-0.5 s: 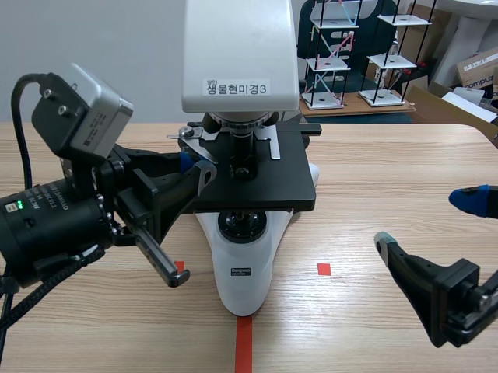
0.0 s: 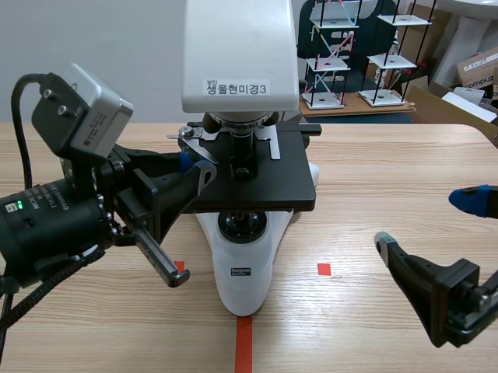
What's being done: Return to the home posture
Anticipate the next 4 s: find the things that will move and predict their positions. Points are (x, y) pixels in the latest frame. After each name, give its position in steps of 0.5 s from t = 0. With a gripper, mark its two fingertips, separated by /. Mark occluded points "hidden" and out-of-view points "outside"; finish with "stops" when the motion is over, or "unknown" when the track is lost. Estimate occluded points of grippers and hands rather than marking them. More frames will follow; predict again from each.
robot's left gripper: (204, 174)/(204, 174) (203, 177)/(203, 177) (128, 190)/(163, 222) (46, 194)/(113, 259) (41, 200)/(108, 265) stops

